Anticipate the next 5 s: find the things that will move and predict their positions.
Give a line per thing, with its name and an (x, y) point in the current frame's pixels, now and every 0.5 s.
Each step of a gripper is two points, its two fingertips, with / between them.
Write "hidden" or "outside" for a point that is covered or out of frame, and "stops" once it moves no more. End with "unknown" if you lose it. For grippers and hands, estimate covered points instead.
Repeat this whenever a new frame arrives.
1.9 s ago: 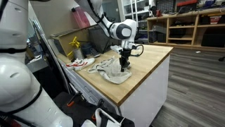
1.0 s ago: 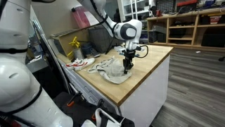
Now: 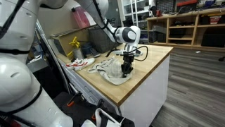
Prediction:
gripper: (124, 79)/(124, 79) (124, 82)/(124, 82) (124, 82)/(124, 82) (122, 83)/(122, 83) (114, 87)/(114, 87) (114, 88)/(112, 88) (117, 85)/(111, 84) (119, 79)/(112, 77) (118, 79)/(113, 78) (116, 80)/(116, 80) (116, 80)/(116, 80)

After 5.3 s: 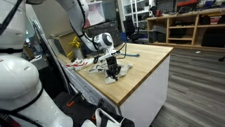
gripper: (116, 80)/(116, 81) (116, 80)/(116, 81) (116, 82)/(115, 82) (114, 85)/(113, 85) (110, 90)/(107, 88) (110, 90)/(106, 85) (109, 89)/(105, 84) (109, 89)/(105, 84) (109, 89)/(105, 84) (113, 87)/(109, 82) (115, 77)/(110, 71)

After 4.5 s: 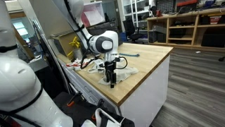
gripper: (113, 87)/(108, 82) (115, 78)/(110, 72) (115, 62)/(109, 57) (112, 54)/(108, 49) (108, 53)/(105, 48) (111, 53)/(107, 49) (120, 47)/(113, 48) (117, 46)/(109, 48) stops

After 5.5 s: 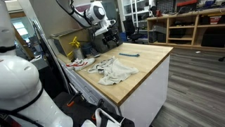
gripper: (118, 46)/(110, 48) (116, 52)/(108, 53) (117, 57)/(109, 57) (117, 58)/(109, 58) (115, 59)/(112, 59) (114, 59)/(113, 59) (115, 60)/(110, 59) (112, 62)/(112, 62) (110, 56)/(110, 56) (103, 47)/(103, 47) (103, 49)/(99, 50)

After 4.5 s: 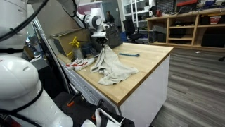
gripper: (104, 47)/(103, 47) (103, 49)/(99, 50) (109, 51)/(101, 53) (107, 57)/(98, 59) (101, 62)/(92, 63) (97, 66)/(89, 67) (97, 66)/(94, 66) (97, 65)/(93, 66) (99, 66)/(93, 66) (97, 70)/(92, 70) (95, 69)/(95, 69)

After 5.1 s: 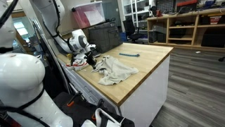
light grey cloth: (114, 70) (114, 70) (114, 70) (114, 70) (114, 70) (114, 70) (114, 70) (113, 70) (109, 70) (108, 71) (108, 71)
gripper: (95, 68)/(95, 68) (94, 68)/(94, 68) (89, 64)/(89, 63) (97, 66)/(92, 65) (98, 69)/(91, 69) (96, 72)/(93, 72) (94, 71)/(94, 71) (91, 68)/(91, 68) (77, 66)/(76, 66) (74, 66)/(70, 65) (96, 60)/(88, 60)

